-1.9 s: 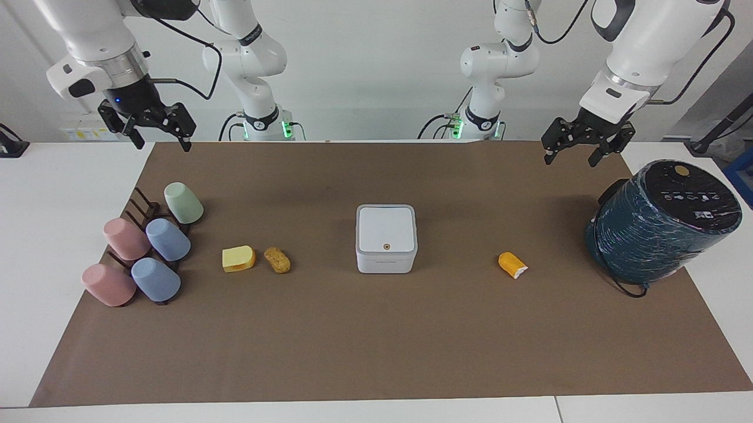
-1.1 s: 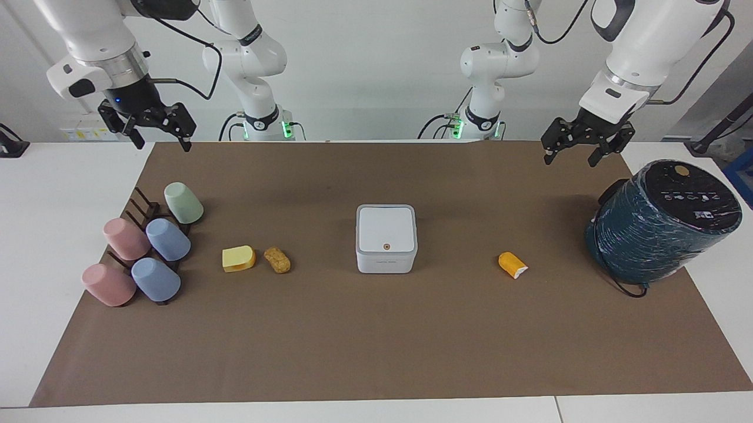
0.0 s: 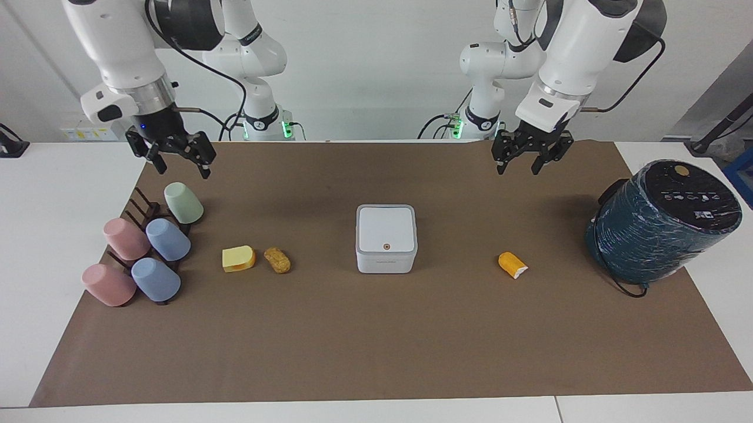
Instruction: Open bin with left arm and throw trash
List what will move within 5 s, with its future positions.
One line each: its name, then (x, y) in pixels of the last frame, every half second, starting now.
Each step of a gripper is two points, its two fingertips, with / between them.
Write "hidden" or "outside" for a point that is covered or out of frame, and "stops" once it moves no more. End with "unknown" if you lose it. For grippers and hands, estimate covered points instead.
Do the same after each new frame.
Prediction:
white bin lid: (386, 228) (386, 228) (386, 228) (386, 228) (386, 228) (386, 228) (386, 228) (386, 228) (386, 223) (387, 208) (387, 201)
yellow wedge piece: (239, 258) (239, 258) (239, 258) (239, 258) (239, 258) (237, 260) (231, 250) (231, 232) (237, 217) (274, 216) (318, 219)
robot's left gripper: (503, 170)/(539, 170) (472, 188)/(473, 188) (436, 209)/(436, 209) (416, 224)/(416, 224) (400, 234)/(401, 234) (394, 243)/(395, 243) (388, 244)/(388, 244) (388, 245)/(388, 245) (391, 236)/(392, 236) (428, 225)/(428, 225) (480, 236)/(480, 236)
robot's right gripper: (161, 168)/(202, 172) (207, 206)/(236, 220) (223, 244)/(249, 260) (223, 245)/(250, 259) (231, 252)/(245, 259) (236, 255)/(239, 256) (231, 246)/(232, 247) (238, 232)/(240, 232) (230, 208)/(232, 208) (260, 203)/(262, 204) (329, 214)/(330, 214)

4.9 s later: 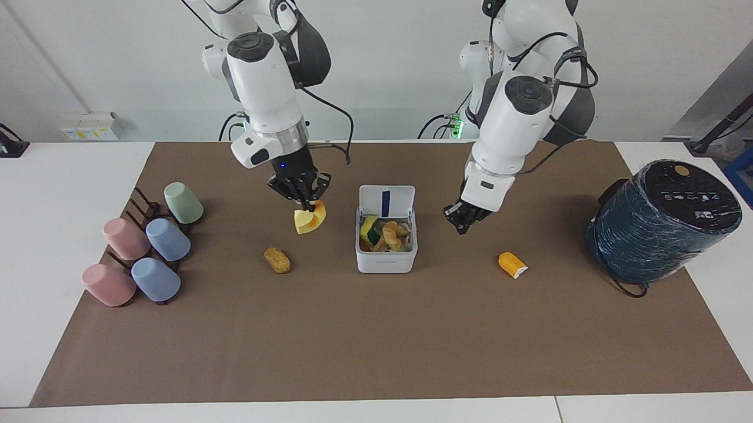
yellow wedge piece: (309, 217) (343, 224) (369, 227) (394, 229) (392, 229) (401, 230) stops
orange piece with white end: (512, 264) (512, 264) (512, 264) (512, 264) (513, 265) (511, 267) (486, 256) (446, 242) (409, 230) (399, 235) (387, 241)
robot's left gripper: (463, 232)/(463, 232) (507, 248)/(516, 247) (507, 259)/(530, 255) (507, 268)/(528, 262) (506, 273)/(524, 265) (507, 273)/(519, 268) (498, 265)/(510, 260) (426, 243)/(439, 238) (389, 230)/(403, 226) (378, 229)/(406, 221) (375, 229)/(403, 221)
robot's right gripper: (310, 211)/(312, 211) (371, 221)/(372, 221) (390, 220)/(391, 220) (391, 223)/(396, 223) (379, 220)/(410, 221) (360, 222)/(396, 223) (285, 243)/(324, 243) (224, 258)/(260, 243) (239, 267)/(270, 248) (259, 270)/(287, 250) (267, 268)/(285, 256)

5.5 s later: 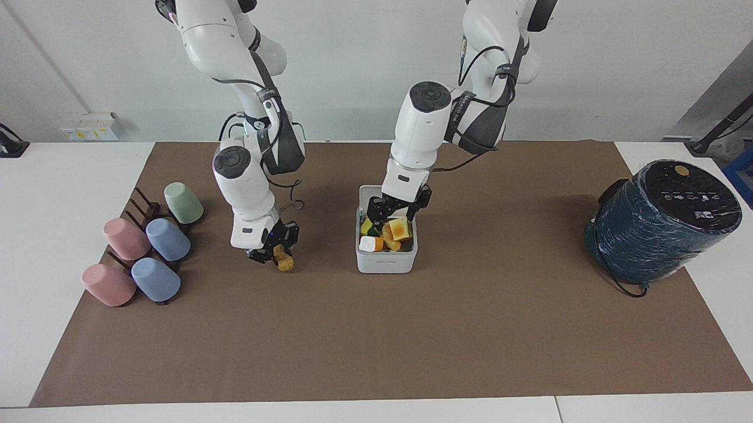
brown nugget: (282, 258) (306, 246) (345, 231) (368, 227) (379, 228) stops
robot's left gripper: (393, 227)/(422, 217) (458, 228)/(489, 219) (522, 216)/(557, 213) (543, 190)/(584, 192) (542, 179)/(583, 182) stops
robot's right gripper: (273, 260)/(286, 254) (296, 247)/(311, 243) (349, 230)/(364, 227) (368, 229)/(382, 226) (376, 229)/(390, 227) (377, 232)/(391, 230) (372, 235)/(396, 230) (364, 228)/(399, 221) (288, 230)/(329, 227) (217, 201)/(261, 201) (160, 164)/(205, 166)

